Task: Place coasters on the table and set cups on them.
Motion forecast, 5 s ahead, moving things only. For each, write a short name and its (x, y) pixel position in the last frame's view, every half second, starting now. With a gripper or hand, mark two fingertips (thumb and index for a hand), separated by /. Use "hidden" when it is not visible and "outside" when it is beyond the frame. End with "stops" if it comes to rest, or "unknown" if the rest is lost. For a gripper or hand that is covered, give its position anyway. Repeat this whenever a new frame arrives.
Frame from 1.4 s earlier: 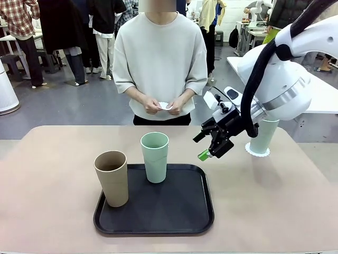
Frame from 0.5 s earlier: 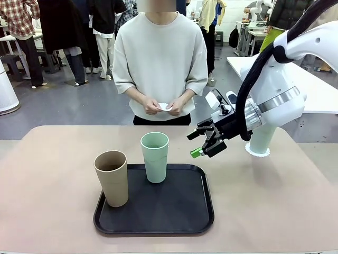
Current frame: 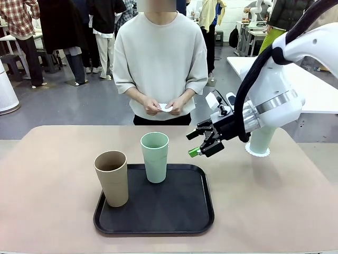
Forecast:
robot's right gripper: (188, 139)/(190, 154) (180, 144)/(180, 159) (173, 148)/(175, 163) (169, 151)/(170, 166) (164, 154)/(166, 170) (161, 155)/(162, 171) (158, 156)/(158, 172) (156, 153)/(156, 169) (155, 154)/(154, 169) (150, 154)/(149, 169) (143, 160)/(143, 167)

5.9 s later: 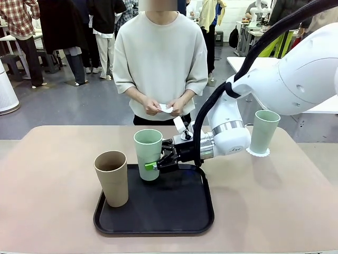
mint green cup: (148, 155) (149, 130) (149, 118) (151, 108) (159, 99) (159, 98) (158, 98) (158, 107) (158, 118) (157, 123) (156, 128)
robot's right gripper: (145, 154)/(145, 167) (145, 130)/(145, 143) (144, 112)/(144, 124) (144, 112)/(144, 125) (156, 100)/(155, 110) (155, 100)/(154, 107) (155, 100)/(154, 107) (155, 107)/(155, 115) (154, 119)/(154, 127) (153, 124)/(153, 132) (152, 129)/(152, 136)

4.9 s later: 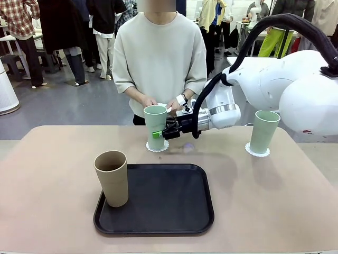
robot's right gripper: (152, 128)/(152, 136) (152, 129)/(153, 137) (154, 131)/(155, 140) (159, 129)/(160, 138) (167, 125)/(167, 133) (181, 120)/(181, 130) (199, 112)/(199, 125) (215, 107)/(212, 121) (215, 106)/(212, 120) (215, 106)/(212, 120) (217, 102)/(209, 116)

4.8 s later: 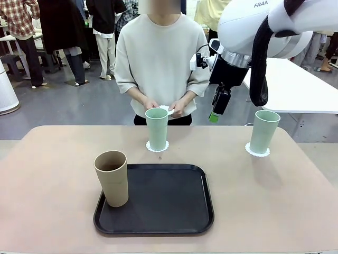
white paper coaster: (166, 110) (166, 110) (166, 110) (165, 110) (144, 116) (95, 132) (65, 143) (65, 146) (64, 150) stops
hand on the left: (159, 107)/(161, 112) (160, 107)/(161, 112) (159, 107)/(161, 112) (159, 107)/(160, 112) (139, 114)/(139, 117) (91, 129)/(87, 128) (77, 134)/(71, 132) (113, 123)/(110, 125) (149, 112)/(148, 117) (154, 109)/(154, 115) (159, 107)/(159, 113)
hand on the right: (169, 110)/(171, 115) (170, 110)/(172, 115) (169, 110)/(171, 115) (168, 109)/(170, 115) (166, 108)/(169, 113) (166, 108)/(168, 111) (165, 107)/(168, 111) (163, 106)/(168, 114) (161, 106)/(169, 117) (153, 104)/(160, 113) (152, 103)/(158, 111)
robot's right gripper: (215, 106)/(212, 120) (234, 104)/(216, 116) (258, 128)/(228, 134) (251, 123)/(226, 119) (282, 129)/(284, 109) (310, 136)/(327, 110) (324, 136)/outside stops

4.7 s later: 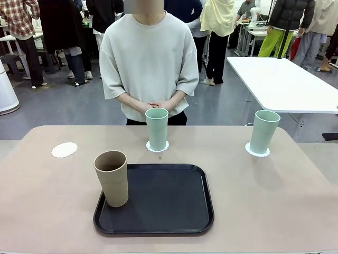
hand on the left: (156, 107)/(157, 114) (160, 106)/(160, 113) (165, 105)/(164, 113) (173, 105)/(171, 112) (171, 106)/(169, 113) (153, 114)/(151, 121) (131, 124)/(129, 130) (127, 126)/(125, 132) stops
hand on the right: (149, 103)/(156, 112) (154, 102)/(159, 111) (158, 101)/(162, 110) (166, 101)/(169, 113) (165, 101)/(167, 113) (173, 111)/(175, 121) (182, 123)/(184, 130) stops
robot's left gripper: outside outside (30, 145)/(33, 121) (29, 143)/(33, 118) (41, 142)/(50, 121) (50, 145)/(61, 129) (51, 153)/(65, 136) (52, 153)/(64, 136) (51, 172)/(67, 150) (63, 179)/(75, 158) (74, 184)/(86, 163)

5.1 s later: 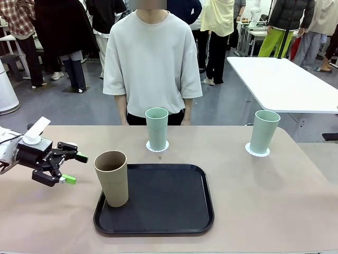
robot's left gripper: (75, 182)/(87, 162) (86, 183)/(98, 163) (90, 185)/(102, 165) (90, 185)/(102, 165) (93, 177)/(104, 156) (97, 179)/(108, 158) (100, 189)/(112, 168) (100, 192)/(113, 171) (104, 198)/(117, 177) (112, 198)/(125, 177) (126, 192)/(129, 187)

